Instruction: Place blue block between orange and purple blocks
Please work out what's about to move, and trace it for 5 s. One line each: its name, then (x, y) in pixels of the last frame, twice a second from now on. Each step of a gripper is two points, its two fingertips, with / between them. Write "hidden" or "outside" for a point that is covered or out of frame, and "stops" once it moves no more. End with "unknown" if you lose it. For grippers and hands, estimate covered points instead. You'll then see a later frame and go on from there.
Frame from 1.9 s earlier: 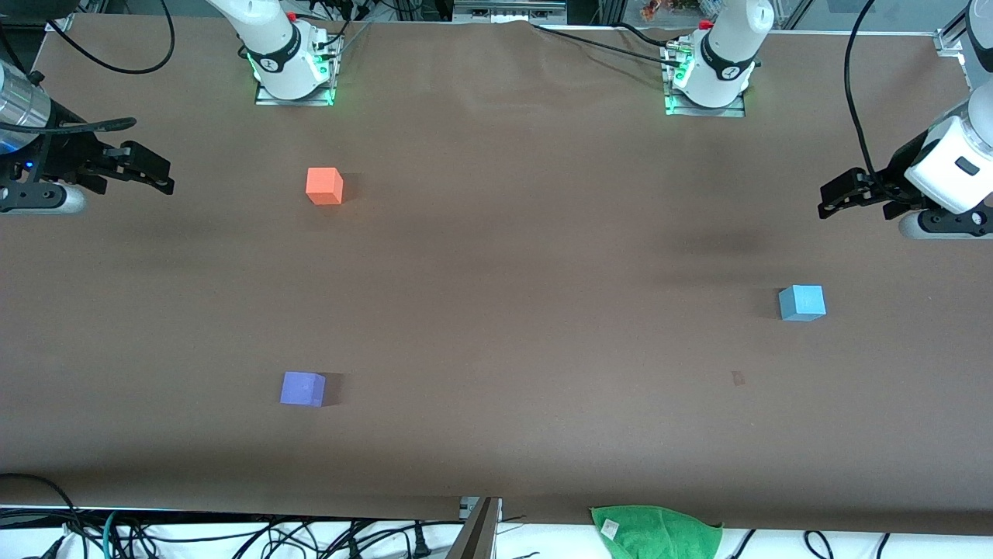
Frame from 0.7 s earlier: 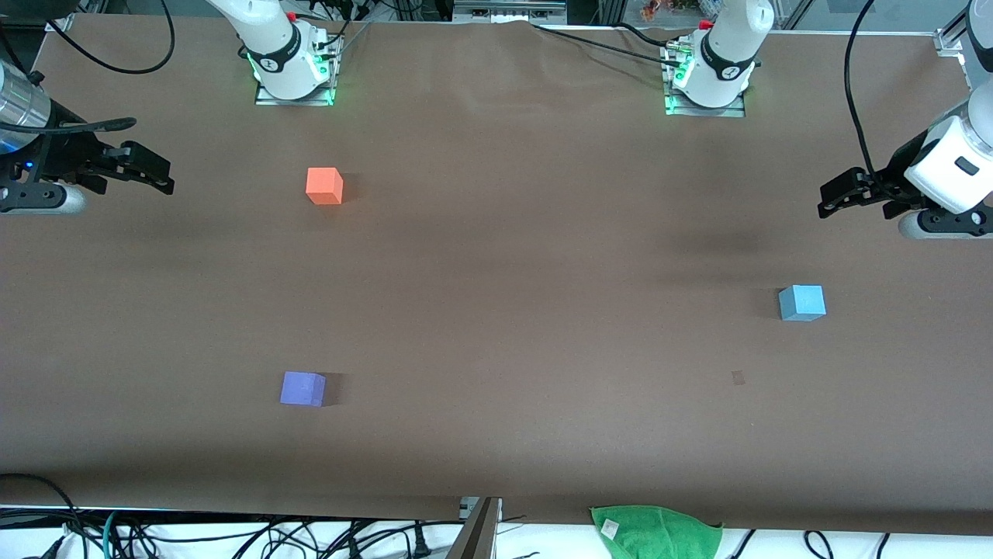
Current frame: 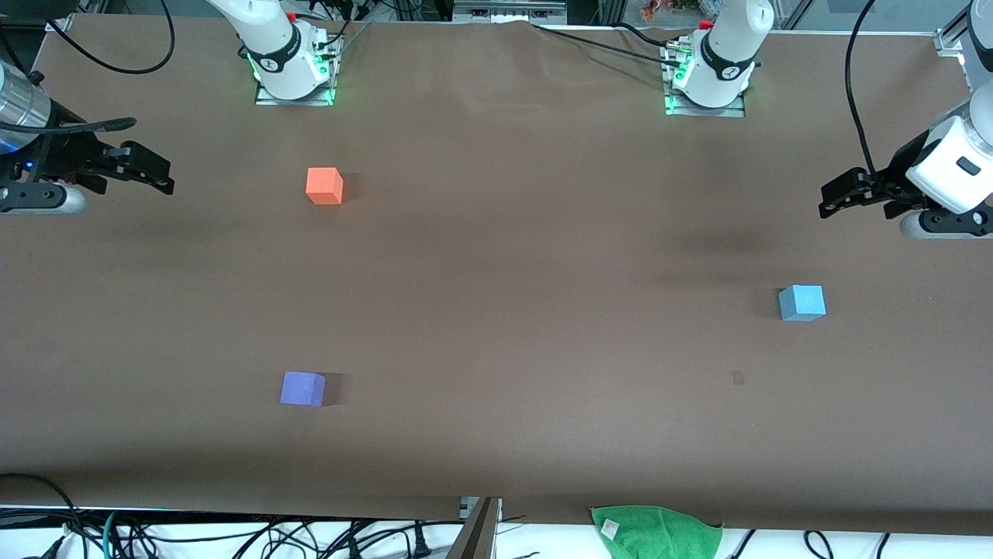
light blue block: (802, 303) (802, 303) (802, 303) (802, 303) (802, 303) (802, 303) (802, 303) (802, 303) (802, 303) (785, 300) (738, 290)
robot's left gripper: (823, 212)/(883, 212) (823, 212)/(883, 212) (825, 212)/(884, 212) (824, 212)/(884, 212) (854, 244)/(909, 241) (826, 294)/(875, 295) (794, 300)/(838, 302) (788, 306)/(830, 309) (779, 304)/(817, 307) (787, 309)/(812, 311) (790, 296)/(818, 302)
robot's right gripper: (107, 188)/(168, 188) (107, 188)/(168, 188) (107, 188)/(168, 188) (107, 188)/(168, 188) (107, 188)/(168, 188) (109, 188)/(170, 188) (107, 188)/(168, 188) (104, 189)/(165, 190) (109, 189)/(169, 190) (110, 190)/(170, 192) (102, 208)/(163, 209)

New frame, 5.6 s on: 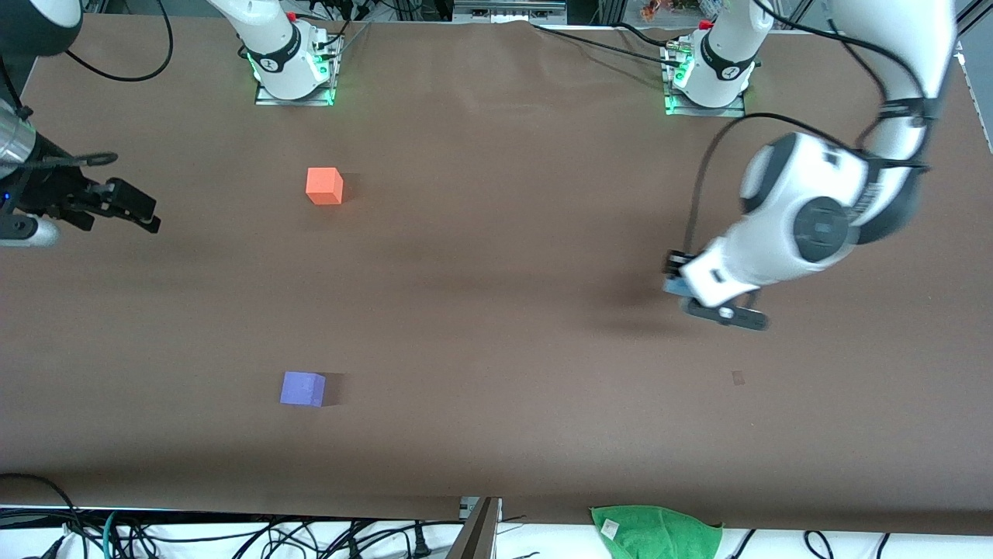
light blue block: (684, 279) hidden hidden hidden hidden (503, 269) (503, 270) (504, 271) (495, 276) (451, 284) (336, 282)
robot's left gripper: (671, 273)/(700, 280) (526, 257)/(553, 262) (491, 265)/(515, 268) (481, 270)/(521, 272) (497, 262)/(542, 260) (619, 259)/(674, 256) (730, 260)/(791, 259) (807, 243)/(869, 239) (811, 217)/(873, 218) (829, 194)/(888, 197) (822, 195)/(881, 198)
robot's right gripper: (94, 225)/(154, 227) (96, 241)/(153, 245) (107, 250)/(164, 251) (131, 260)/(184, 260) (195, 267)/(245, 264) (306, 278)/(352, 283) (440, 279)/(480, 288) (487, 260)/(526, 268) (486, 268)/(522, 274) (444, 288)/(469, 291) (307, 288)/(333, 288)

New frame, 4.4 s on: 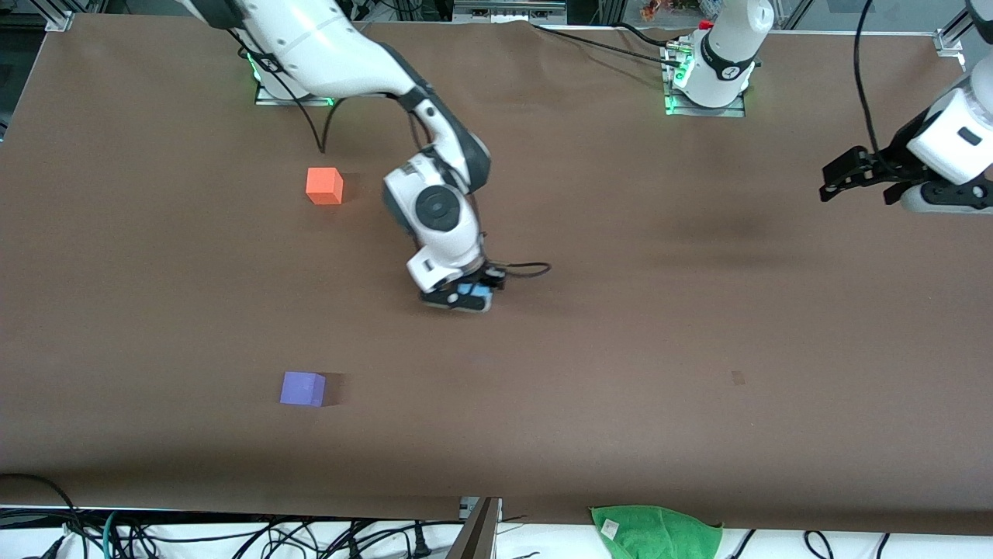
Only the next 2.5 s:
light blue block: (475, 284) (359, 282) (313, 276) (320, 272) stops
robot's right gripper: (466, 285)/(490, 288) (332, 292)/(358, 292) (306, 273)/(329, 272) (299, 278)/(336, 276) (261, 264)/(307, 261) (186, 199)/(241, 196)

